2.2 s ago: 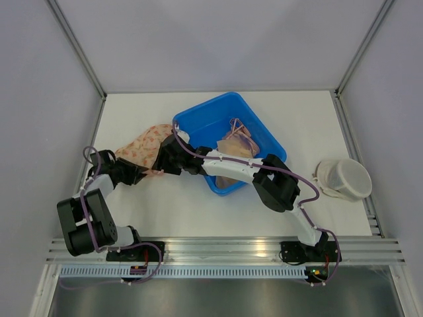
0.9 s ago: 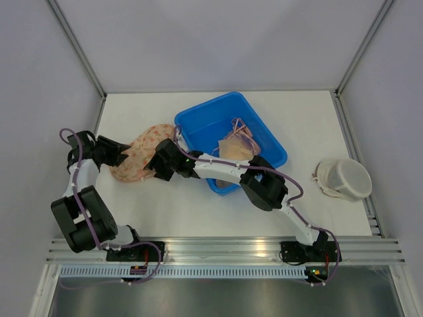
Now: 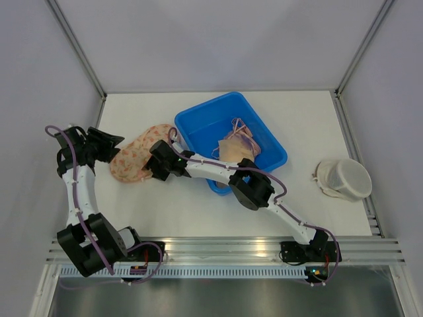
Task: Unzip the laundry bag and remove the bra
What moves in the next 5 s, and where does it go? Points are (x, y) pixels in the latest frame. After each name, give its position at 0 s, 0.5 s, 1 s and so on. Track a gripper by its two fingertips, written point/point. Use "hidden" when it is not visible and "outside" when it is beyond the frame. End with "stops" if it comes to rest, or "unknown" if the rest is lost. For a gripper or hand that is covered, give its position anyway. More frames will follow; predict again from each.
robot's left gripper: (119, 148)/(123, 138) (123, 155)/(126, 146) (118, 159)/(121, 151) (112, 161)/(116, 152) (112, 161)/(116, 152) (112, 160)/(116, 152) (114, 161)/(118, 153) (119, 164)/(123, 156) (135, 173)/(138, 165) (142, 177)/(145, 170) (140, 171)/(143, 165)
robot's right gripper: (144, 169)/(153, 175) (151, 171)/(151, 171) (148, 167)/(154, 170) (144, 163)/(151, 166) (144, 164)/(152, 168) (142, 160)/(149, 164) (148, 164)/(148, 164) (146, 155)/(146, 155) (146, 150)/(146, 150) (144, 150)/(144, 150) (144, 153)/(144, 153)

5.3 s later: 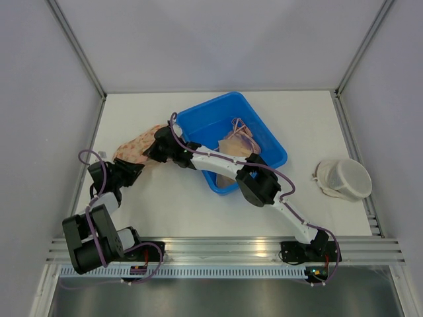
robot's left gripper: (141, 169)/(143, 165) (141, 169)/(144, 164) (141, 168)/(143, 164) (142, 165)/(142, 165) (138, 168)/(138, 168) (131, 176)/(131, 176) (139, 172)/(141, 167) (141, 170)/(144, 165) (141, 168)/(143, 164) (142, 167)/(142, 167) (139, 169)/(139, 169)

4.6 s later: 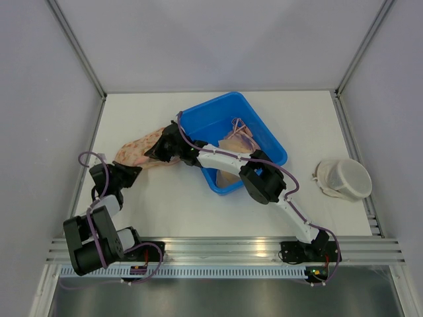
robot's left gripper: (140, 168)/(140, 168) (138, 170)/(138, 170) (137, 172)/(140, 166) (140, 171)/(143, 166) (142, 170)/(144, 166) (141, 168)/(143, 164) (142, 167)/(142, 167) (140, 167)/(140, 167) (133, 172)/(133, 172) (127, 178)/(127, 178) (126, 184)/(126, 184)
robot's right gripper: (146, 154)/(146, 154) (146, 154)/(146, 154) (146, 153)/(146, 153) (146, 153)/(146, 153) (146, 153)/(146, 153) (146, 153)/(146, 153) (147, 154)/(147, 154) (147, 155)/(147, 155) (147, 157)/(147, 157) (149, 156)/(149, 156) (148, 160)/(154, 163)

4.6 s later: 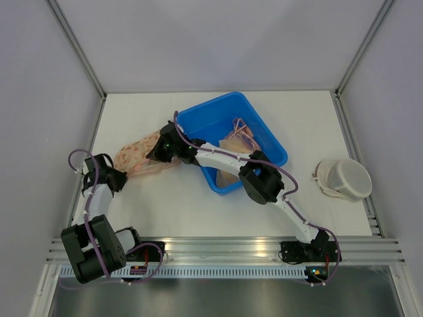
robot's left gripper: (126, 178)/(126, 178) (127, 184)/(127, 184) (132, 183)/(132, 183) (136, 183)/(136, 183) (137, 182)/(137, 182) (137, 180)/(137, 180) (137, 180)/(137, 180) (132, 183)/(132, 183) (131, 184)/(131, 184) (138, 184)/(138, 184) (140, 183)/(140, 183)
robot's right gripper: (149, 156)/(149, 156) (148, 160)/(155, 163) (140, 160)/(154, 166) (145, 167)/(159, 174) (144, 168)/(157, 176) (151, 166)/(152, 166) (153, 167)/(153, 167) (152, 165)/(152, 165) (153, 165)/(153, 165) (151, 164)/(159, 167) (148, 168)/(158, 172)

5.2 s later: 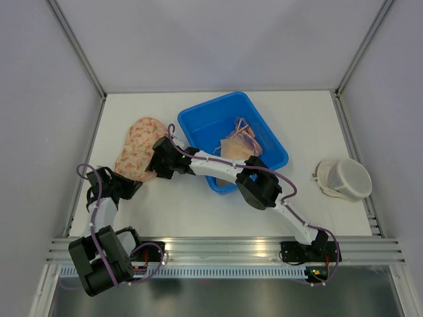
peach floral laundry bag: (141, 150) (142, 148) (142, 147) (143, 144) stops
robot's left gripper: (141, 182)/(141, 182) (142, 178)/(142, 178) (141, 178)/(141, 178) (133, 182)/(133, 182) (143, 179)/(144, 175) (144, 175)/(147, 168) (143, 174)/(146, 167) (141, 169)/(144, 164) (141, 165)/(141, 165) (137, 171)/(137, 171) (135, 173)/(135, 173)
robot's right gripper: (147, 170)/(157, 174) (147, 169)/(154, 172) (151, 168)/(151, 168) (159, 163)/(159, 163) (158, 157)/(158, 157) (153, 155)/(153, 155) (150, 150)/(150, 150) (150, 150)/(150, 150) (150, 151)/(150, 151) (152, 153)/(152, 153) (149, 151)/(150, 151)

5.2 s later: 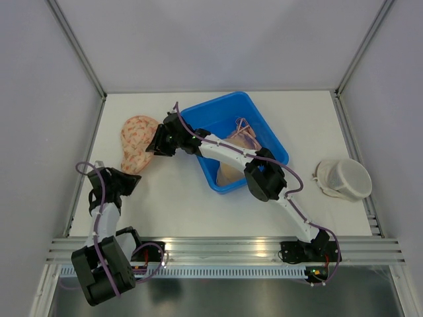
peach floral laundry bag: (140, 143) (141, 143) (143, 144) (143, 144) (143, 144) (143, 144) (143, 144) (142, 144) (141, 147) (144, 147) (148, 146)
robot's left gripper: (139, 176)/(139, 176) (145, 170)/(145, 170) (149, 175)/(149, 175) (150, 174)/(150, 174) (150, 173)/(150, 173) (150, 172)/(150, 172) (150, 173)/(150, 173) (142, 174)/(142, 174) (137, 178)/(137, 178) (136, 174)/(136, 174) (128, 174)/(129, 171)
robot's right gripper: (148, 150)/(155, 152) (148, 153)/(158, 157) (156, 159)/(166, 163) (150, 163)/(161, 169) (151, 166)/(162, 172) (152, 165)/(160, 170) (156, 166)/(156, 166) (160, 163)/(160, 163) (163, 165)/(163, 165) (165, 163)/(165, 163) (170, 163)/(170, 163)

